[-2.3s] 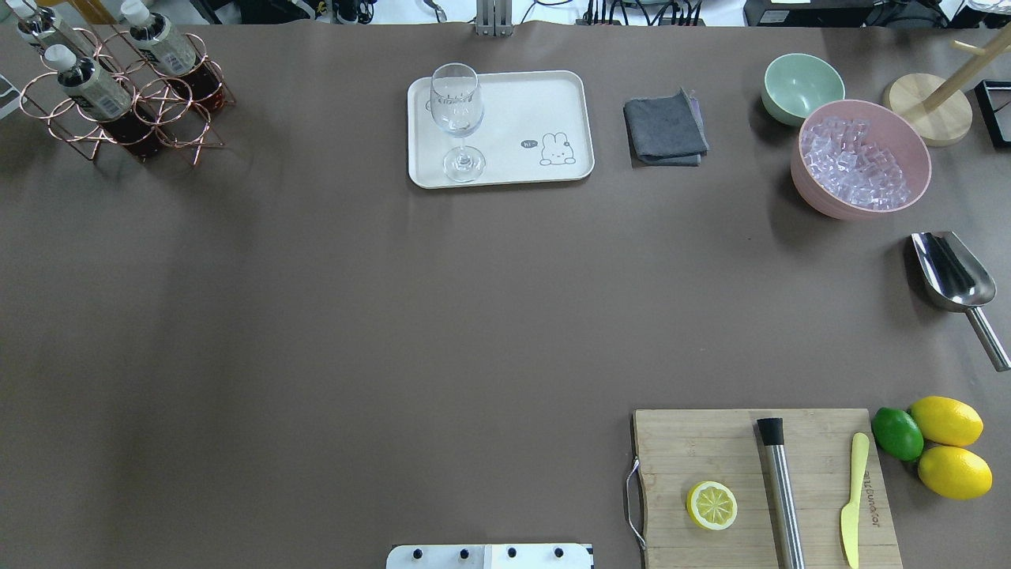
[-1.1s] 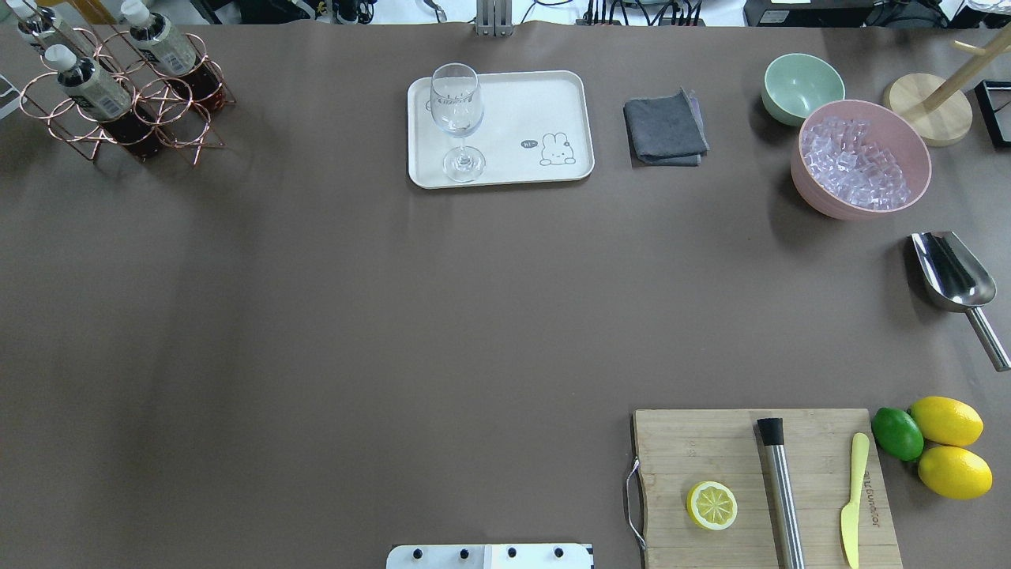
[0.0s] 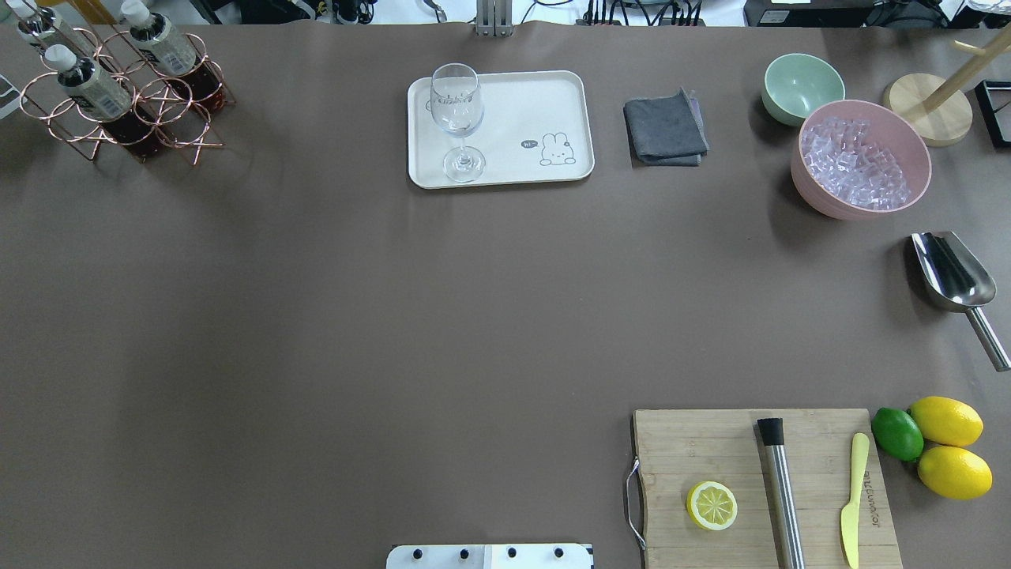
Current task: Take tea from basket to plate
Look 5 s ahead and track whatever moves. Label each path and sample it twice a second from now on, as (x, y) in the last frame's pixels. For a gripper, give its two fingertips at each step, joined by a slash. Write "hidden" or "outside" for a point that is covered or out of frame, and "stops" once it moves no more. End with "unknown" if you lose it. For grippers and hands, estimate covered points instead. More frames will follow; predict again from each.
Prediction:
tea bottle with white cap: (106, 103) (106, 103) (106, 103) (106, 103) (106, 103) (106, 103) (106, 103) (106, 103) (99, 100) (91, 97) (76, 97)
tea bottle with white cap: (65, 52) (65, 52) (65, 52) (65, 52) (65, 52) (65, 52) (65, 52) (65, 52) (61, 46) (57, 39) (48, 34)

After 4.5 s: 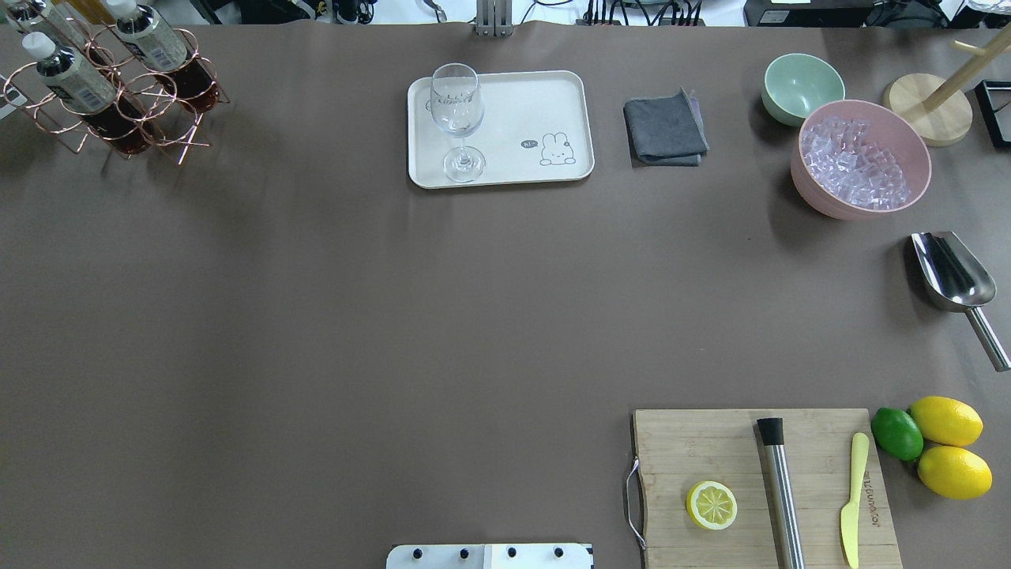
copper wire basket: (112, 87) (103, 89) (103, 110) (153, 145) (237, 206) (335, 228) (393, 293) (436, 293) (475, 293) (509, 324) (531, 347)
tea bottle with white cap: (166, 55) (159, 51) (161, 64) (220, 90) (314, 147) (406, 172) (460, 245) (500, 244) (538, 243) (571, 278) (592, 303)
tea bottle with white cap: (90, 96) (74, 97) (66, 117) (123, 159) (222, 224) (328, 257) (388, 326) (434, 327) (475, 328) (506, 360) (527, 386)
tea bottle with white cap: (57, 38) (47, 34) (39, 47) (78, 81) (164, 146) (263, 184) (323, 260) (364, 265) (401, 267) (436, 297) (459, 319)
robot's left gripper: outside outside outside outside (136, 68)/(144, 47) (254, 136)/(261, 115) (355, 212)/(359, 191) (419, 214)/(421, 193) (469, 235)/(470, 214) (499, 267)/(501, 246) (519, 290)/(522, 269)

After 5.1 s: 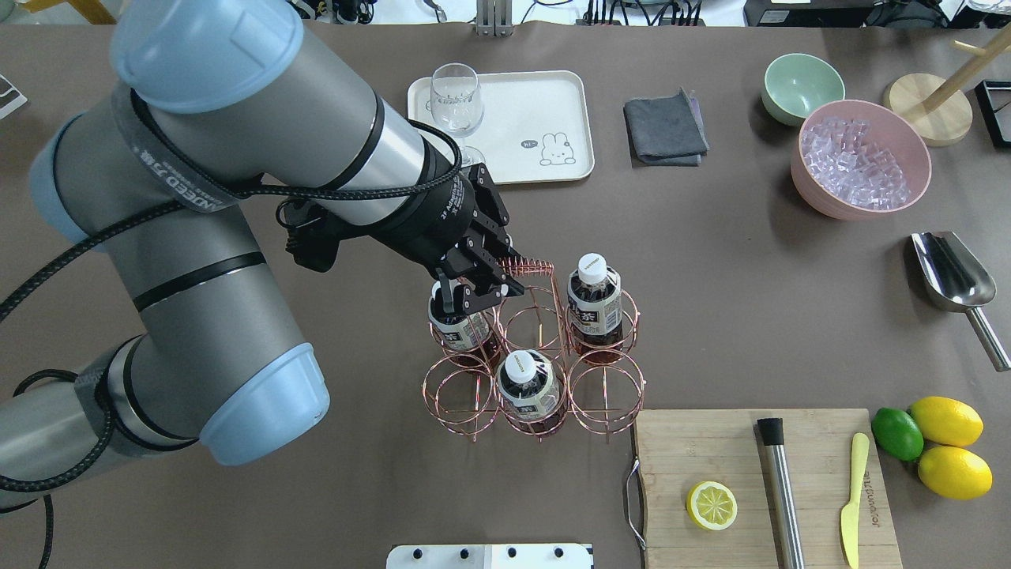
copper wire basket: (534, 351) (524, 344) (515, 338) stops
tea bottle with white cap: (531, 390) (520, 381) (510, 373) stops
tea bottle with white cap: (463, 322) (456, 312) (450, 303) stops
robot's right gripper: outside outside outside outside outside (958, 202)/outside (812, 193)/(878, 205) (679, 201)/(750, 224) (583, 223)/(654, 248) (551, 243)/(622, 266) (547, 270)/(614, 291)

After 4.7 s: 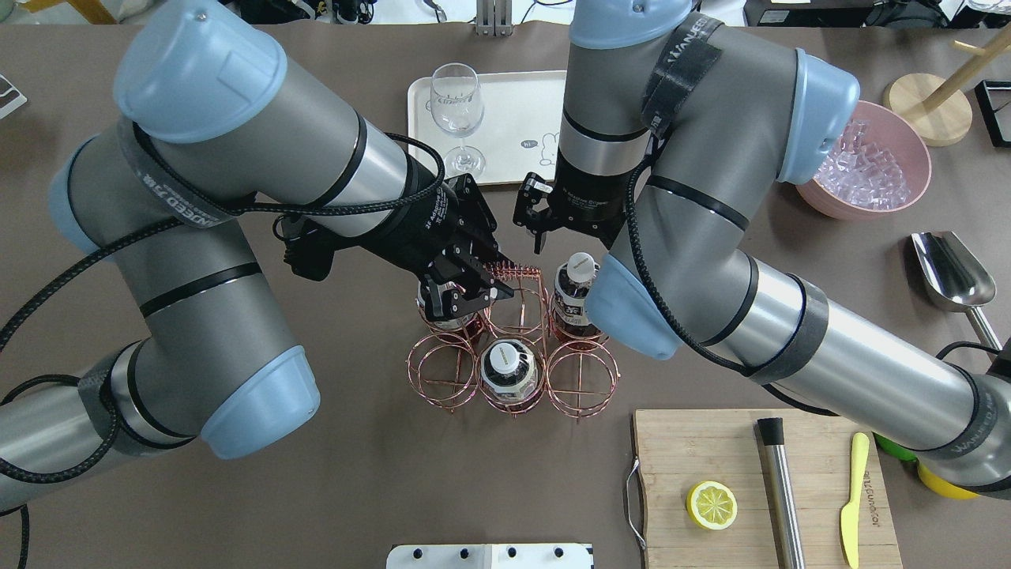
copper wire basket: (515, 338) (515, 338) (515, 338) (515, 338) (514, 339) (512, 342) (510, 348) (510, 346) (511, 344) (517, 320) (523, 293)
tea bottle with white cap: (581, 297) (580, 297) (580, 297) (580, 299) (584, 300) (593, 306) (601, 311) (603, 277) (608, 226) (586, 168) (560, 128)
tea bottle with white cap: (510, 373) (510, 373) (510, 373) (510, 373) (509, 374) (505, 375) (501, 381) (502, 380) (502, 378) (514, 359) (519, 332)
tea bottle with white cap: (450, 303) (450, 303) (450, 303) (450, 303) (450, 303) (451, 303) (453, 305) (453, 305) (453, 304) (449, 295) (448, 275)
robot's left gripper: (509, 297)/(511, 276) (509, 297)/(511, 277) (508, 296)/(510, 275) (508, 296)/(510, 275) (508, 295)/(509, 275) (507, 296)/(509, 276) (507, 297)/(509, 277) (507, 297)/(509, 276) (507, 296)/(509, 275) (501, 281)/(502, 260) (488, 254)/(490, 233)
robot's right gripper: (546, 255)/(617, 277) (549, 273)/(614, 293) (562, 282)/(606, 295) (570, 281)/(607, 292) (573, 277)/(606, 287) (581, 281)/(608, 289) (602, 293)/(633, 302) (596, 265)/(628, 275) (619, 200)/(651, 208) (589, 135)/(616, 140) (560, 97)/(584, 101)

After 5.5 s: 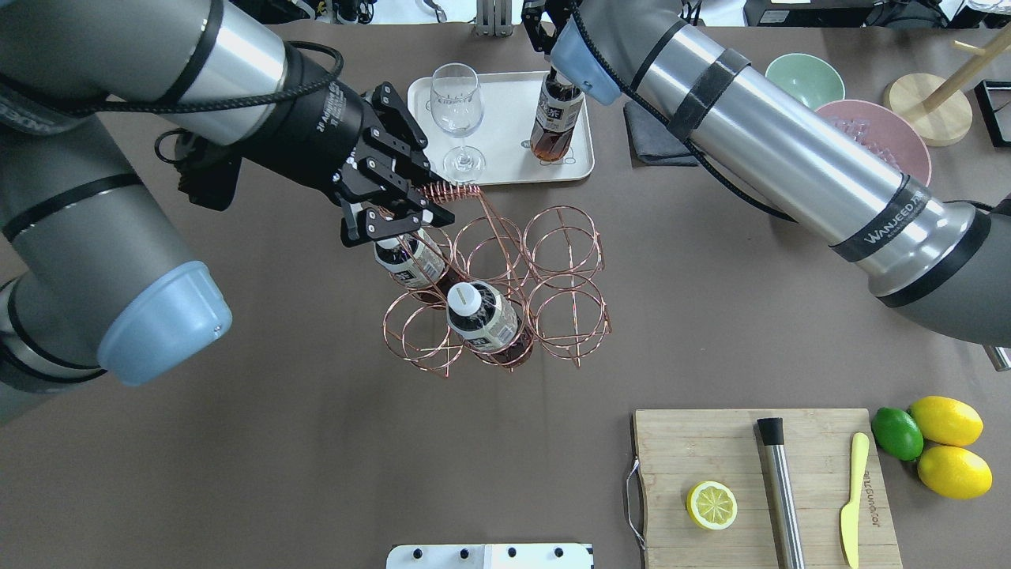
copper wire basket: (496, 284) (427, 242) (378, 275) (312, 277) (254, 253) (189, 209) (157, 181) (145, 155) (131, 110) (107, 99) (111, 73)
tea bottle with white cap: (558, 111) (559, 106) (551, 100) (549, 99) stops
tea bottle with white cap: (490, 324) (419, 283) (363, 316) (292, 318) (226, 292) (159, 239) (121, 203) (108, 170) (97, 125) (73, 110) (84, 91)
tea bottle with white cap: (417, 262) (346, 219) (292, 248) (224, 253) (166, 227) (108, 171) (87, 133) (86, 107) (68, 70) (44, 58) (51, 41)
robot's left gripper: (451, 222)/(453, 200) (368, 179)/(370, 157) (281, 204)/(286, 181) (186, 228)/(192, 206) (113, 185)/(119, 164) (48, 126)/(54, 106) (9, 79)/(17, 60) outside/(6, 17) outside outside outside
robot's right gripper: (557, 83)/(580, 86) (559, 77)/(581, 79) (551, 71)/(573, 73) (546, 66)/(568, 68) (544, 67)/(574, 70) (522, 51)/(579, 57) (566, 64)/(634, 73) (710, 117)/(781, 121) (828, 166)/(900, 168) (928, 196)/(999, 192) outside

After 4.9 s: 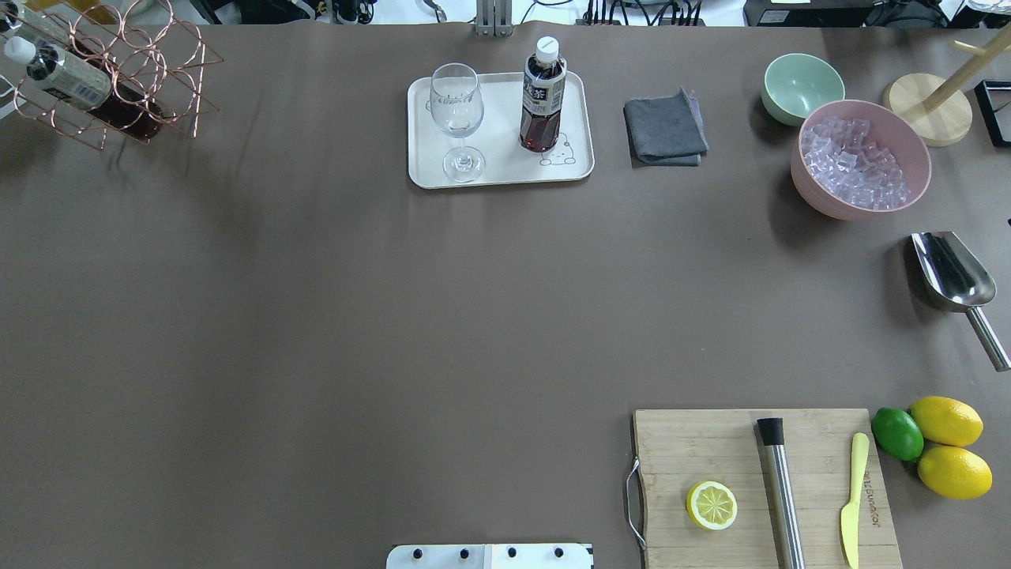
copper wire basket: (112, 70) (106, 94) (114, 84) (120, 87) stops
tea bottle with white cap: (85, 89) (77, 103) (91, 94) (99, 96) stops

